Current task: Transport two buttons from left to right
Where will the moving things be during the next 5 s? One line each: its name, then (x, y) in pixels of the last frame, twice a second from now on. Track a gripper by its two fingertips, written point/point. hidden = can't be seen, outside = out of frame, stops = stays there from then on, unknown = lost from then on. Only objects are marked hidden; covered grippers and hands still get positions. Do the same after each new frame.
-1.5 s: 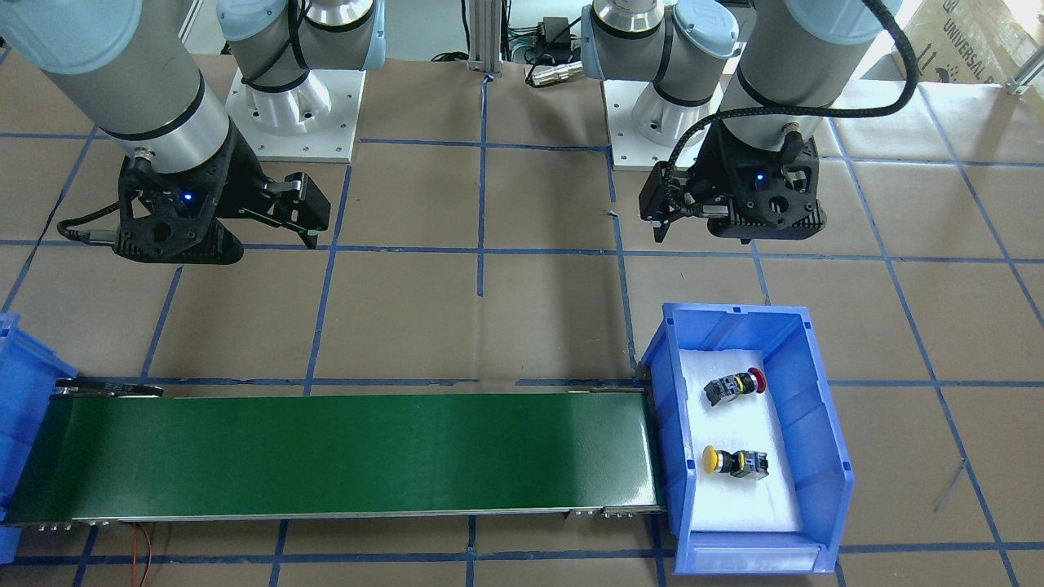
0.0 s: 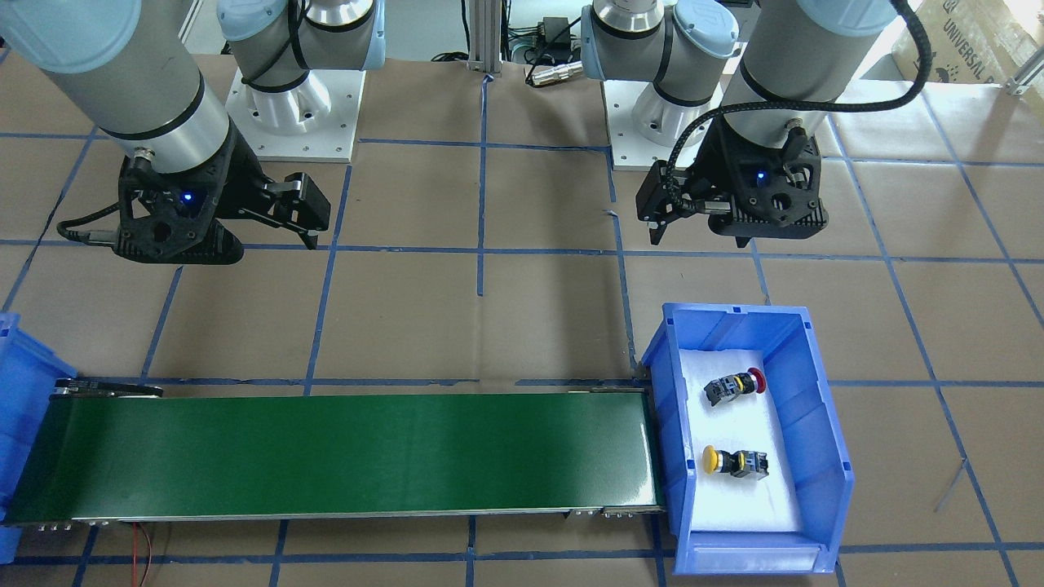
yellow-capped push button: (736, 461) (736, 461) (736, 461) (736, 461) (736, 461) (736, 461) hidden hidden hidden (750, 448) (651, 445)
robot's left gripper: (737, 241)/(659, 238) (744, 242)/(665, 239) (755, 248)/(676, 243) (770, 283)/(690, 265) (800, 387)/(728, 349) (789, 476)/(737, 417) (753, 495)/(722, 433) (742, 486)/(719, 435) (753, 479)/(739, 457) (784, 449)/(759, 433) (666, 442)/(640, 435)

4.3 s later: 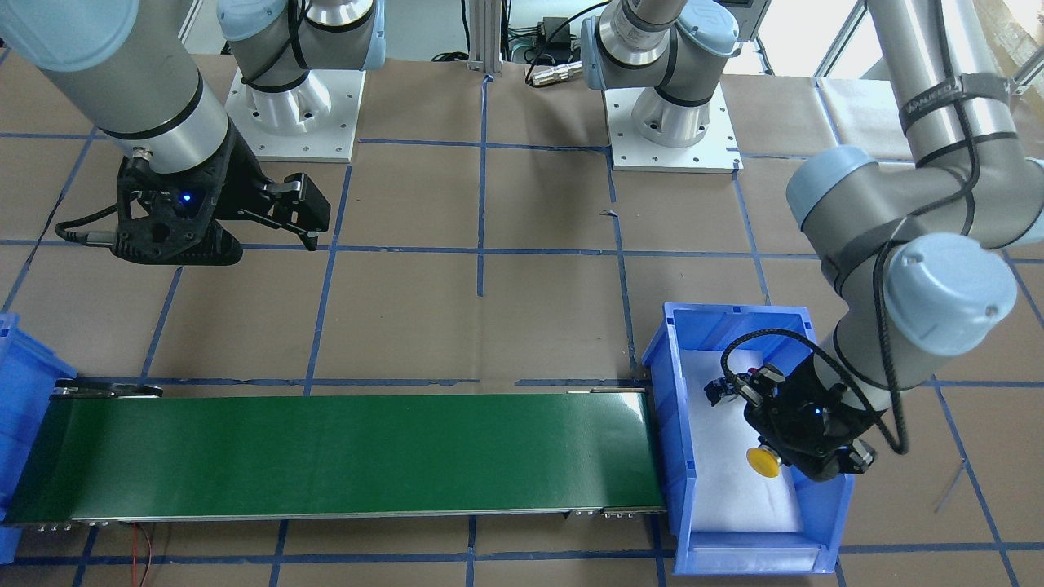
yellow-capped push button: (781, 448) (682, 446) hidden hidden hidden (564, 444) (556, 444) (543, 444) (537, 444) (526, 444) (513, 444)
robot's left gripper: (785, 458)/(763, 439) (710, 445)/(684, 437) (617, 438)/(592, 435) (595, 438)/(571, 436) (611, 444)/(565, 442) (688, 413)/(614, 402) (775, 409)/(708, 376) (770, 411)/(723, 362) (752, 414)/(714, 363) (741, 416)/(711, 377) (754, 417)/(735, 400)

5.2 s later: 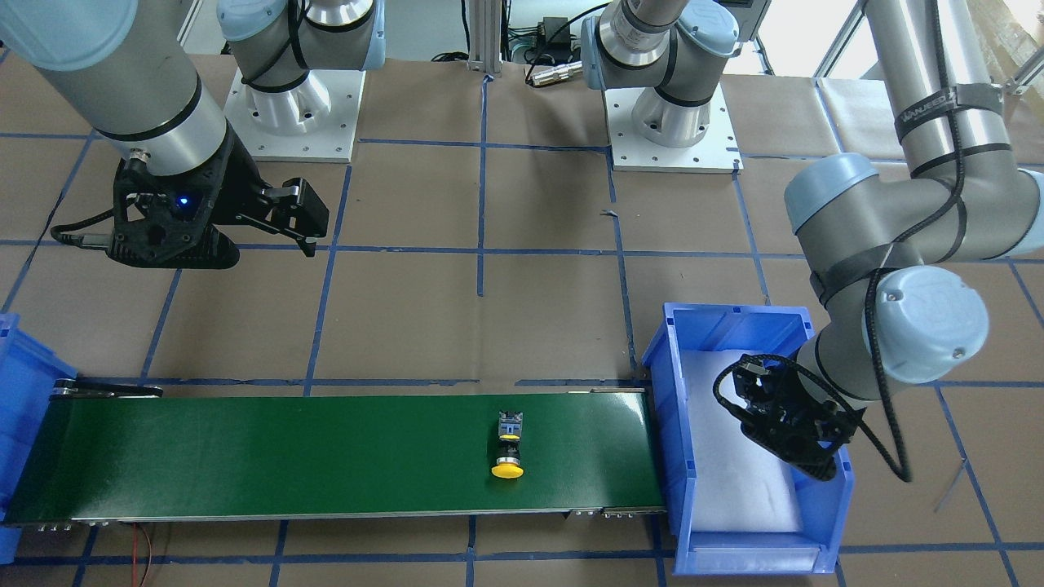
yellow-capped push button: (509, 444) (497, 445) (487, 445) (476, 445) (466, 445) (457, 446) (448, 446) (436, 447) (423, 447) (412, 447) (401, 447)
red-capped push button: hidden (698, 429) hidden hidden hidden hidden (579, 440) (572, 440) (560, 440) (551, 440) (539, 440)
robot's left gripper: (772, 422)/(749, 408) (719, 447)/(691, 442) (636, 455)/(609, 454) (618, 457)/(593, 457) (615, 455)/(589, 456) (644, 438)/(573, 440) (677, 344)/(593, 344) (702, 290)/(621, 289) (706, 274)/(627, 273) stops

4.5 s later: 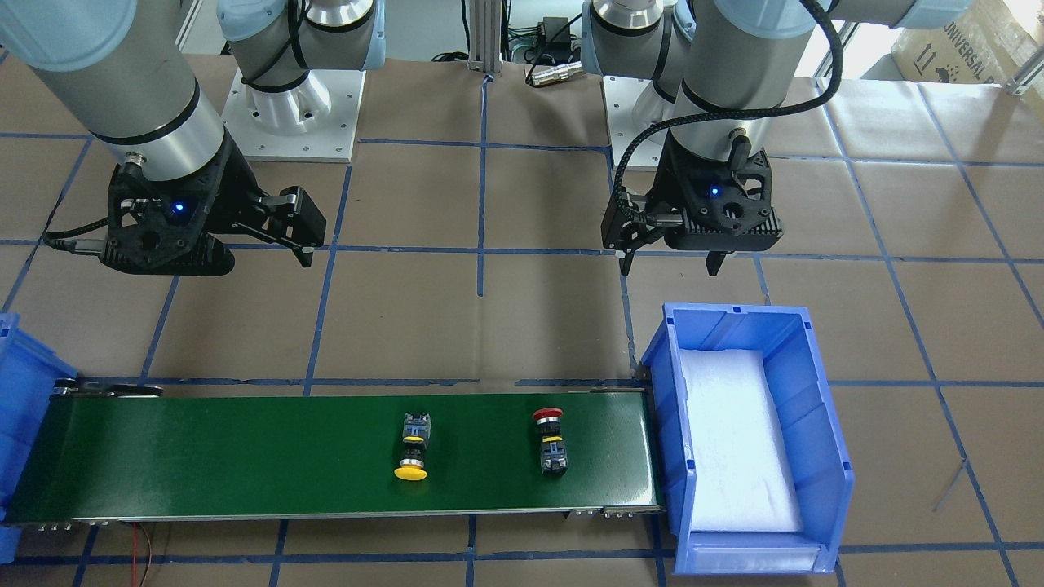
yellow-capped push button: (413, 447) (401, 447) (389, 447) (378, 447) (368, 447) (357, 447) (348, 447) (342, 447) (334, 448) (325, 448) (314, 448)
red-capped push button: (551, 440) (540, 440) (528, 440) (517, 441) (507, 441) (497, 442) (489, 442) (482, 442) (473, 442) (464, 442) (453, 443)
robot's left gripper: (706, 269)/(627, 269) (705, 269)/(626, 268) (707, 270)/(628, 269) (706, 270)/(627, 270) (707, 270)/(628, 269) (712, 244)/(635, 244) stops
robot's right gripper: (306, 261)/(221, 259) (306, 261)/(221, 260) (306, 262)/(221, 260) (305, 262)/(220, 260) (302, 267)/(216, 266) (280, 293)/(195, 290) (288, 368)/(210, 362) (303, 423)/(230, 418) (312, 443)/(241, 439) (322, 442)/(252, 439) (329, 442)/(260, 438)

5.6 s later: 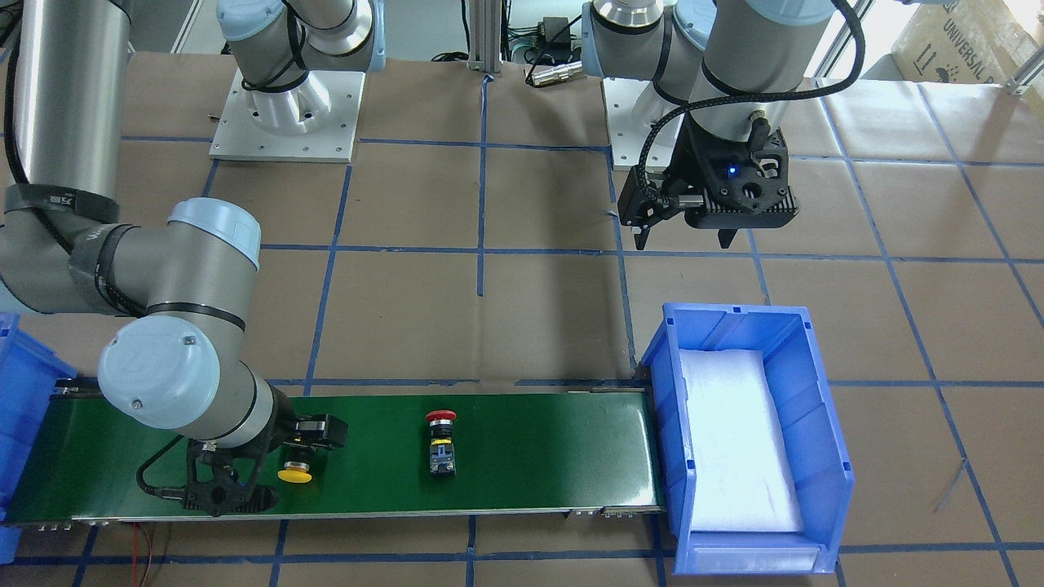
yellow-capped push button: (300, 448) (286, 449) (271, 450) (257, 450) (247, 450) (237, 450) (203, 457) hidden hidden hidden hidden
red-capped push button: (440, 444) (431, 444) (421, 445) (410, 445) (399, 445) (387, 445) (376, 445) (365, 446) (354, 447) (344, 447) (333, 447)
robot's right gripper: (330, 442)/(261, 440) (317, 443)/(264, 442) (261, 434)/(260, 434) (244, 432)/(241, 433) (264, 443)/(219, 444) (271, 442)/(220, 441) (234, 445)/(208, 444) (135, 459)/(104, 460) outside outside outside

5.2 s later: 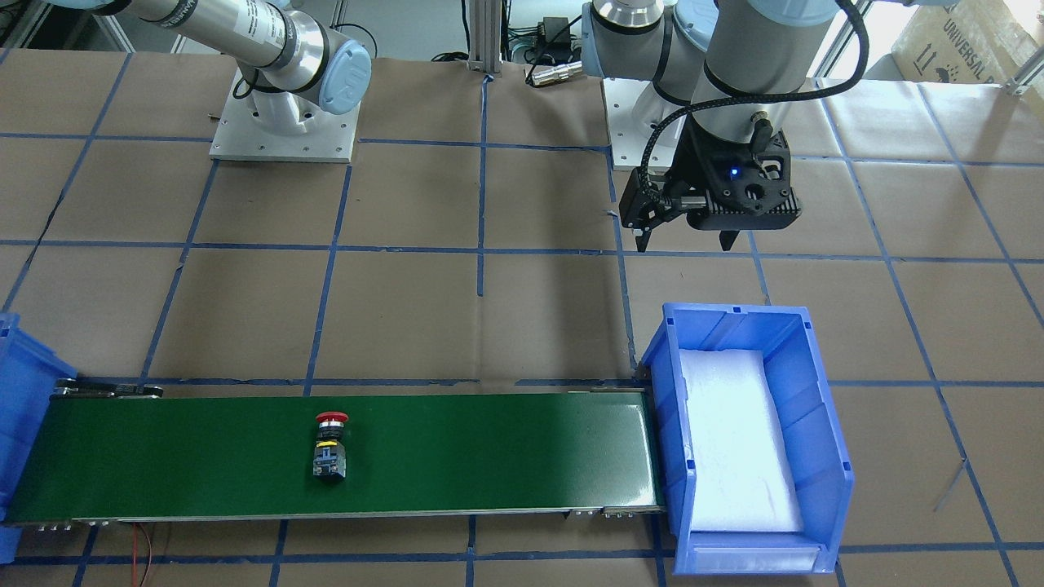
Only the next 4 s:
red-capped push button: (329, 447) (320, 447) (311, 447) (302, 447) (293, 447) (283, 447) (225, 444) (143, 441) (61, 437)
robot's right gripper: outside outside outside (145, 415)/(61, 438) (265, 430)/(189, 451) (299, 451)/(226, 469) (300, 458)/(240, 472) (253, 453)/(225, 459) (104, 458)/(72, 461)

